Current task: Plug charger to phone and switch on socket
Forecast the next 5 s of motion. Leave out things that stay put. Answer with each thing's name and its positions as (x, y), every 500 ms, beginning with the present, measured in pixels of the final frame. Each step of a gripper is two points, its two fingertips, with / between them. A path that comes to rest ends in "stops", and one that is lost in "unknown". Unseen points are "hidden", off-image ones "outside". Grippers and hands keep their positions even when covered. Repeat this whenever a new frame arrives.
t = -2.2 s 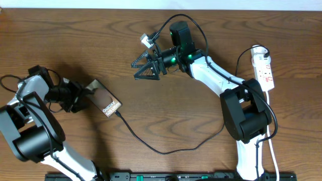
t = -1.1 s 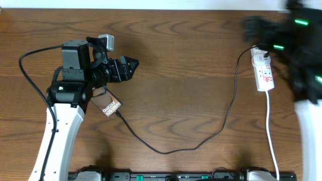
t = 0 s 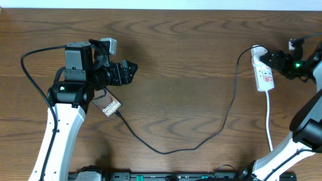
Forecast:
robot's right gripper: (261, 57)/(274, 65) (263, 57)/(278, 64) (258, 54)/(274, 61) (255, 57)/(270, 64) (252, 54)/(267, 63) stops

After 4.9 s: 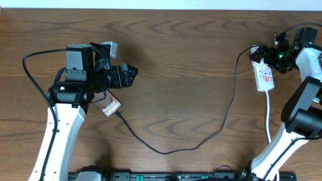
robot's left gripper: (120, 70)/(137, 70) (120, 70)/(137, 70) (120, 70)/(137, 70) (120, 70)/(137, 70) (120, 70)/(137, 70) (109, 83)/(129, 84) (104, 92)/(125, 100) (93, 101)/(114, 105) (82, 104)/(104, 102) stops
robot's right gripper: (251, 56)/(268, 64) (250, 57)/(267, 66) (270, 68)/(293, 83) (299, 64)/outside (300, 65)/outside (300, 65)/outside (300, 65)/outside (300, 65)/outside (300, 65)/outside (300, 65)/outside (297, 64)/outside

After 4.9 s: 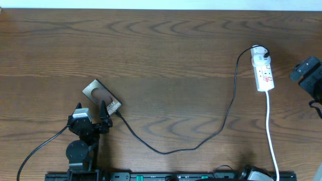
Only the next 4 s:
robot's right gripper: (298, 64)/outside (297, 57)/outside (263, 82)/(286, 93) (241, 100)/(268, 103) (228, 104)/(256, 100) stops

